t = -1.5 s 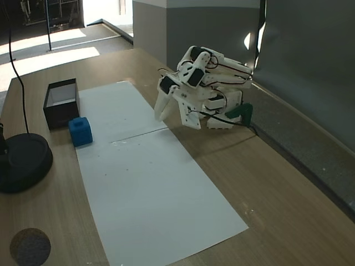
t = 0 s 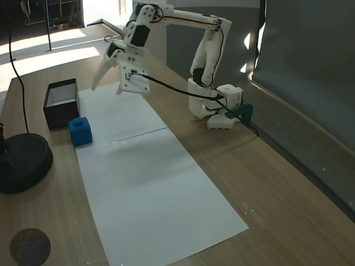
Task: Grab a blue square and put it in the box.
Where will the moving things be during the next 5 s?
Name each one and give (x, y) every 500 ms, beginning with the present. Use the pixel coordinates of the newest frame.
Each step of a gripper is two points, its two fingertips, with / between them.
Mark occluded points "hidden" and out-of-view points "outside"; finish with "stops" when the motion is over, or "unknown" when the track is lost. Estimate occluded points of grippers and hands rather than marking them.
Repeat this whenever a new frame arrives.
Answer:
blue cube: (80, 132) (80, 132) (80, 132) (80, 132) (80, 132) (80, 132) (79, 133) (80, 133) (79, 123) (75, 105) (72, 87)
gripper: (117, 95)/(96, 91) (101, 116)/(81, 116) (92, 119)/(71, 120) (90, 117)/(68, 118) (87, 112)/(66, 111) (90, 124)/(70, 125) (85, 124)/(65, 125) (87, 128)/(68, 130) (87, 128)/(75, 129) (87, 127)/(75, 128) (76, 84)/(66, 81)

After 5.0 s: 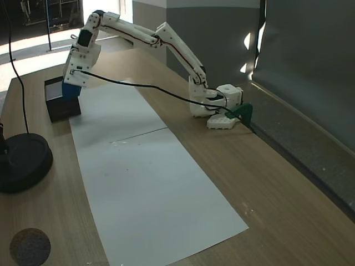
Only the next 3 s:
blue cube: (72, 87) (59, 69) (59, 87) (63, 95) stops
gripper: (76, 84)/(66, 81) (63, 66)/(55, 61) (63, 83)/(55, 78) (73, 87)/(66, 84) (90, 86)/(90, 86) (146, 74)/(146, 74) (150, 84)/(150, 84)

